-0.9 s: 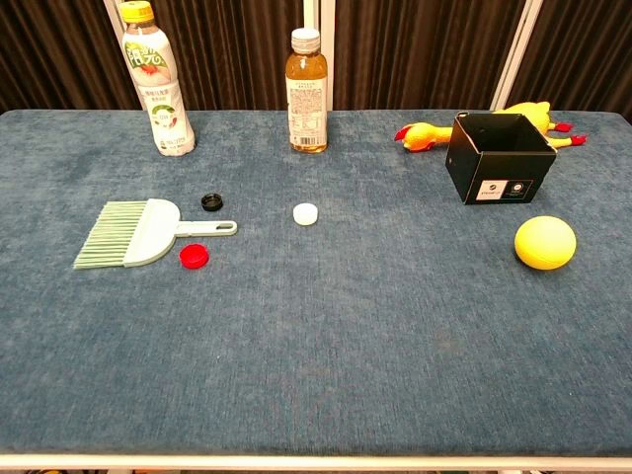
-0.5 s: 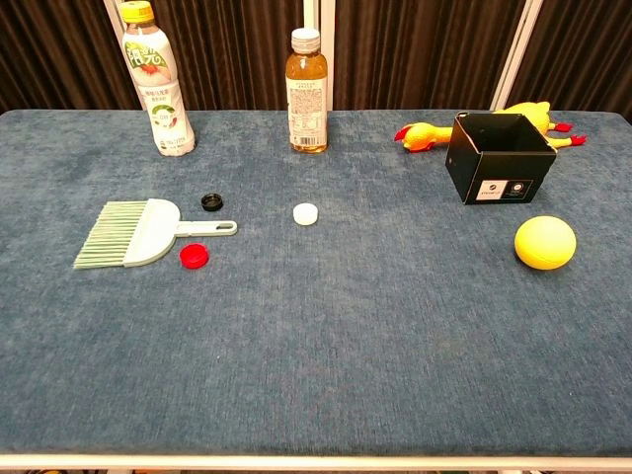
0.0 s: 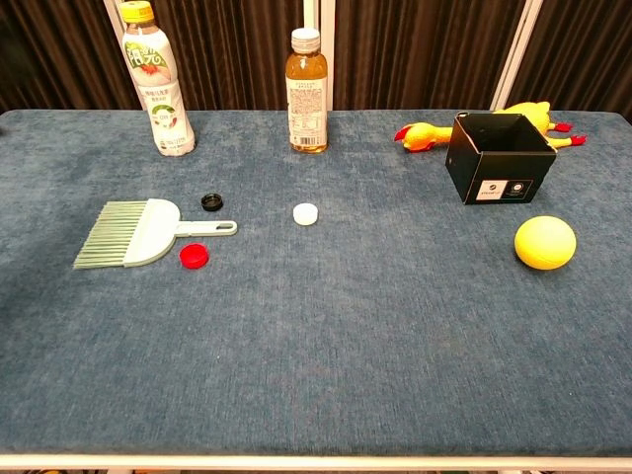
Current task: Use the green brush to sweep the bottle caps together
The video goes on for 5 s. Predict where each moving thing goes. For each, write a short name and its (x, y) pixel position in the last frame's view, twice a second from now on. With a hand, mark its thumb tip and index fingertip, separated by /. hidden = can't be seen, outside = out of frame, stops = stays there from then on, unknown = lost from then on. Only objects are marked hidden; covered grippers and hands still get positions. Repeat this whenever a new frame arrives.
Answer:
green hand brush: (144, 233) (144, 233) (144, 233) (144, 233) (144, 233) (143, 233) (145, 213) (153, 180) (186, 171) (256, 187) (318, 184)
black bottle cap: (211, 202) (211, 202) (211, 202) (211, 202) (211, 202) (211, 202) (211, 202) (211, 202) (211, 202) hidden (275, 212)
five-fingered robot hand: outside (176, 197)/(182, 171) (187, 229)/(189, 204) (192, 236)/(191, 214) (188, 242)/(188, 220) (184, 244)/(188, 222) (186, 218)/(185, 196) (185, 162)/(185, 141) (211, 148)/(210, 126) (284, 163)/(284, 141) (350, 159)/(351, 136)

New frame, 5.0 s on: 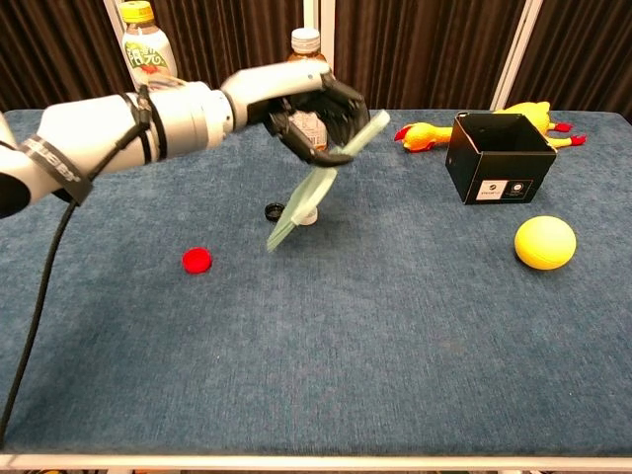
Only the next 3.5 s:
green hand brush: (318, 184) (212, 163) (157, 213) (210, 228) (265, 203) (300, 194) (245, 156) (112, 227)
red bottle cap: (196, 261) (196, 261) (196, 261) hidden hidden hidden (286, 223) (286, 223)
five-fingered robot hand: (350, 159)/(351, 136) (236, 129)/(230, 106) (184, 175)/(173, 157) (240, 190)/(223, 173) (296, 169)/(279, 151) (336, 159)/(316, 145) (271, 122)/(256, 104) (154, 229)/(161, 202)

